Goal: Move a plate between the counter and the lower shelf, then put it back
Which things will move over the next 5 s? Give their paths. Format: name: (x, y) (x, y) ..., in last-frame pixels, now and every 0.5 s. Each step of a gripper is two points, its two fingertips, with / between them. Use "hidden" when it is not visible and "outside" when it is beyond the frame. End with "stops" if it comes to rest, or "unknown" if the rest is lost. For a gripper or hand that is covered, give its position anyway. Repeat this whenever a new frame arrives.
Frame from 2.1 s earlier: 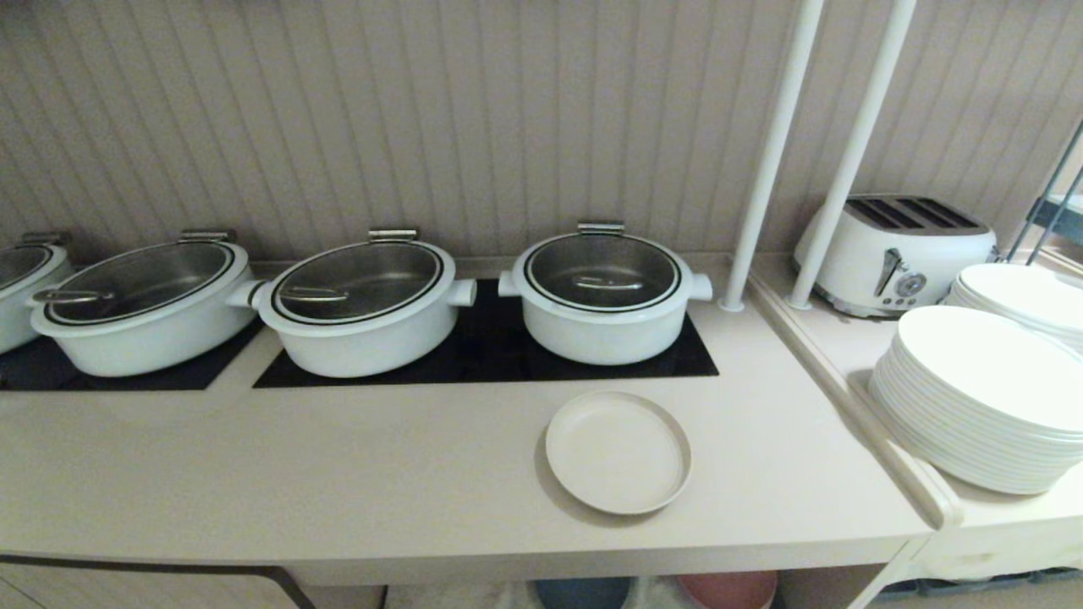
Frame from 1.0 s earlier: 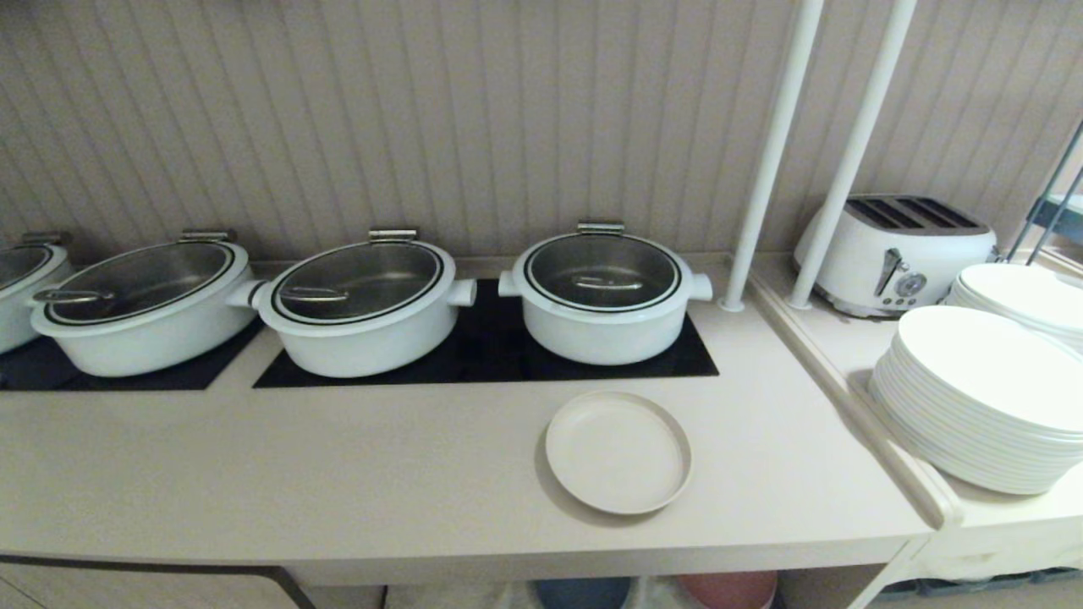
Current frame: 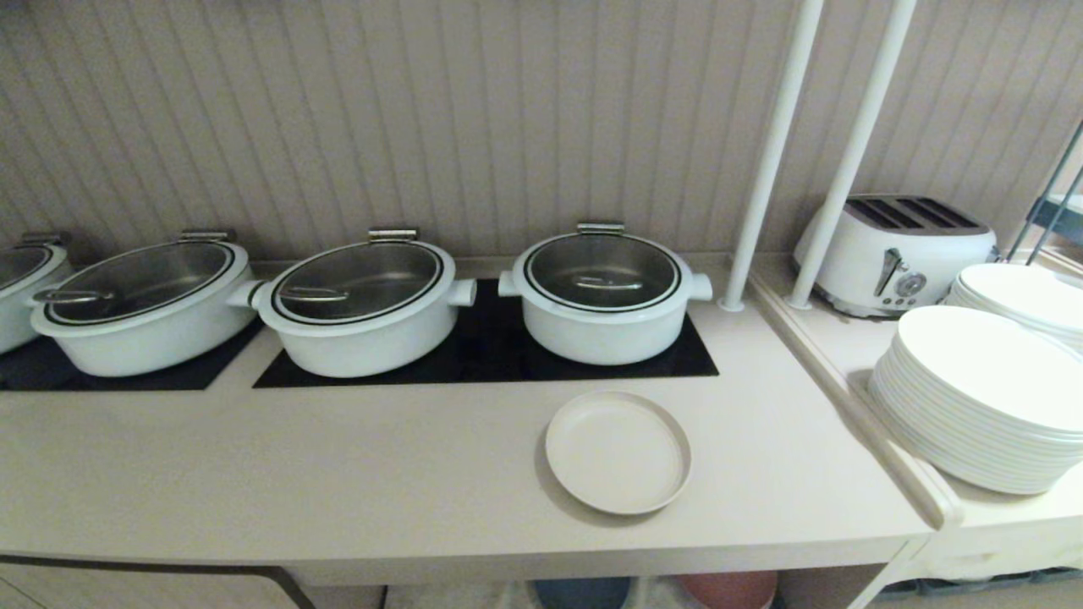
robot's right gripper: outside (1060, 477)/(1064, 476) (893, 433)/(896, 432) (765, 433)/(768, 432) (718, 438)/(720, 437) (698, 444)/(701, 443) (697, 442)/(699, 442) (690, 429)/(703, 428) (675, 433)/(720, 432) (666, 433)/(724, 431) (652, 444)/(713, 441)

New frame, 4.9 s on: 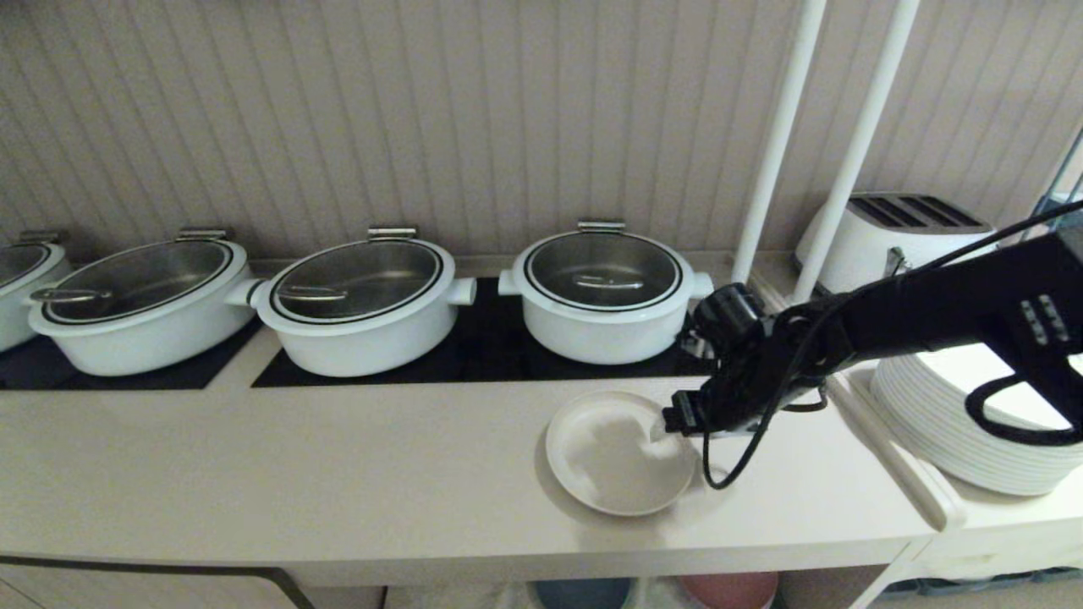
cream plate: (618, 452) (618, 452) (618, 452) (618, 452) (612, 453) (607, 456) (611, 457) (617, 458) (641, 470) (678, 500) (720, 533)
robot's right gripper: (653, 441)/(714, 438) (644, 448)/(707, 448) (640, 452)/(703, 452) (638, 450)/(702, 450) (653, 451)/(688, 452) (673, 452)/(676, 452) (676, 451)/(678, 451) (684, 450)/(687, 450) (711, 454)/(714, 455) (752, 478)/(755, 479) (811, 519)/(814, 520)

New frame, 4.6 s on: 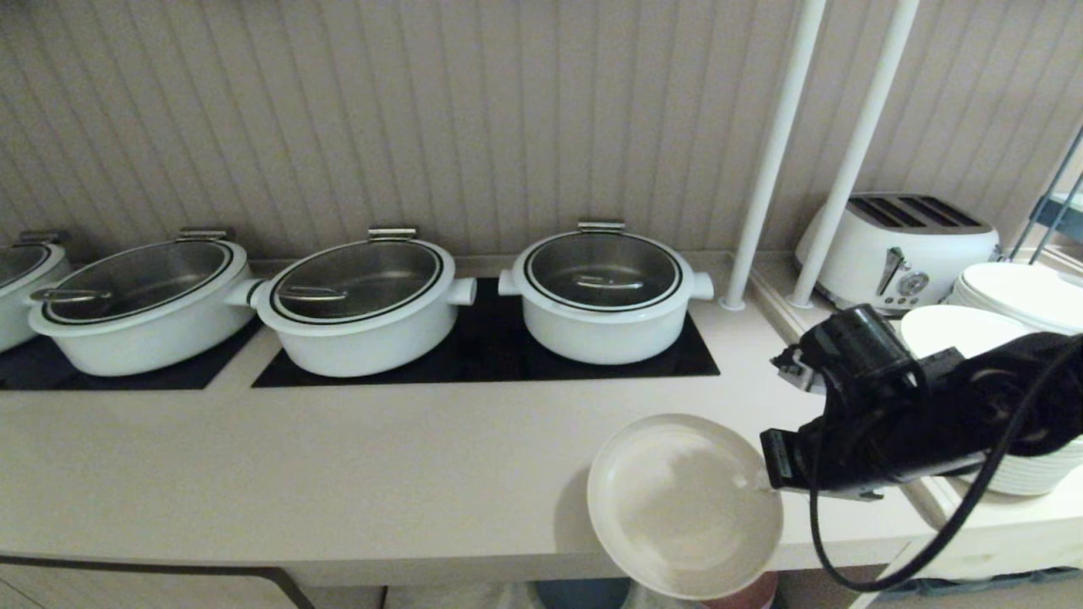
cream plate: (685, 506) (728, 540) (771, 574) (786, 588) (796, 598) (806, 607) (808, 607) (808, 607) (810, 607) (817, 607) (822, 607)
robot's right gripper: (763, 488)/(767, 488) (823, 531)/(826, 532) (875, 586)/(879, 586) outside outside outside outside outside outside outside outside

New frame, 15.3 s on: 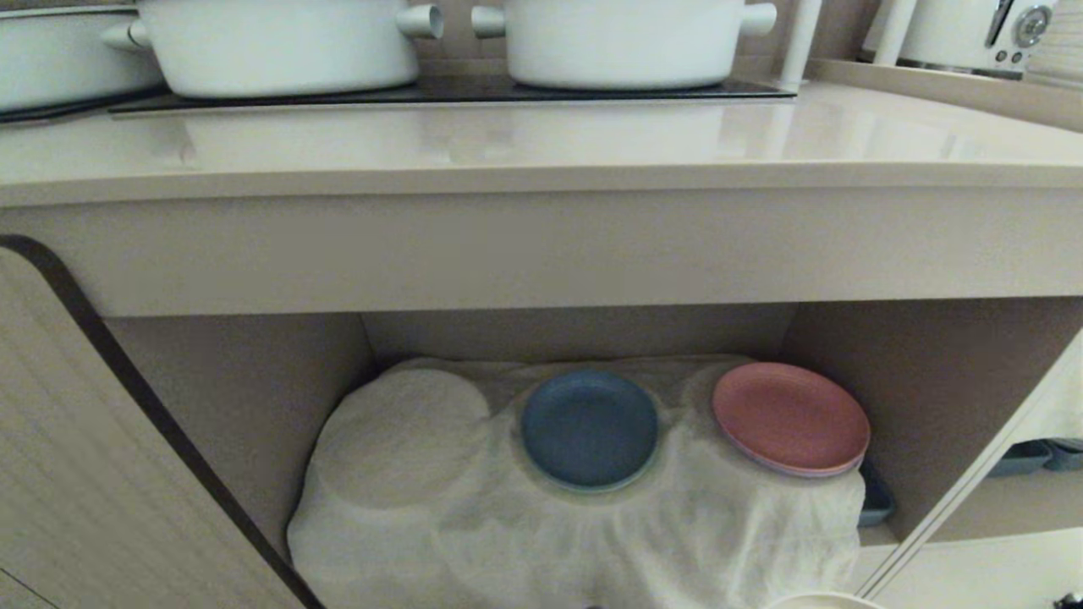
cream plate: (834, 607) (834, 607) (834, 607) (834, 607) (834, 607) (830, 607) (810, 606) (783, 586) (759, 560) (735, 528) (700, 499)
robot's right gripper: outside outside outside outside outside outside outside outside (847, 584)/(851, 585) (820, 538)/(823, 539) (777, 505)/(780, 506)

